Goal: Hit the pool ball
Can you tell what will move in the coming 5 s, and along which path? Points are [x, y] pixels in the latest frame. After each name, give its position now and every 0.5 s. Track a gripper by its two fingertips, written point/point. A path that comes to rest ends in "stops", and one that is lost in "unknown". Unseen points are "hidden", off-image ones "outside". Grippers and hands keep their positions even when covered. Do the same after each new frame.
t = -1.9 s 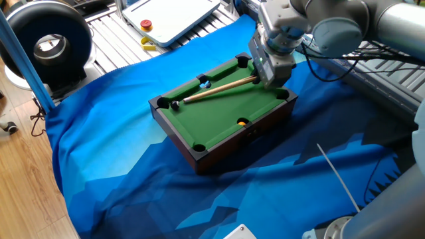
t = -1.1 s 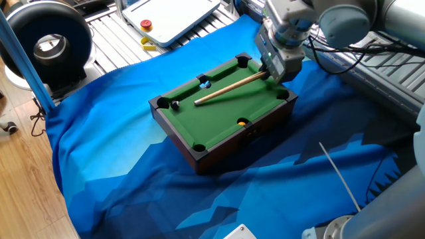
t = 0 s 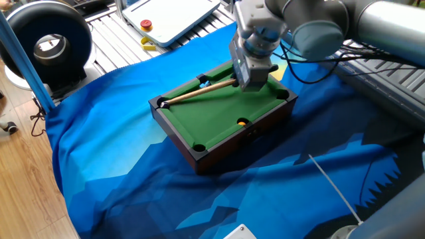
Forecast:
wooden pool cue: [220, 86] [229, 81] [243, 72] [249, 65] [247, 61] [238, 62] [228, 62] [224, 59] [226, 57] [230, 61] [239, 68]
gripper: [232, 82]/[232, 80] [244, 75]/[244, 73] [258, 66]/[258, 64] [264, 60]/[264, 58] [260, 54]/[259, 52] [244, 48]/[243, 47] [235, 50]/[233, 48] [236, 52]/[235, 50] [240, 56]/[240, 54] [242, 67]/[243, 65] [248, 76]/[249, 75]

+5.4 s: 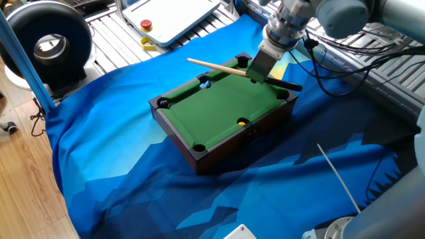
wooden pool cue: [245, 74] [249, 77] [251, 81] [250, 81] stops
gripper: [253, 79]/[254, 77] [258, 83]/[259, 81] [261, 85]/[261, 84] [260, 85]/[261, 84] [259, 86]/[260, 85] [255, 91]/[260, 83] [256, 92]/[262, 79] [262, 82]/[268, 68] [258, 66]/[267, 59] [250, 58]/[262, 54] [249, 57]/[256, 55]

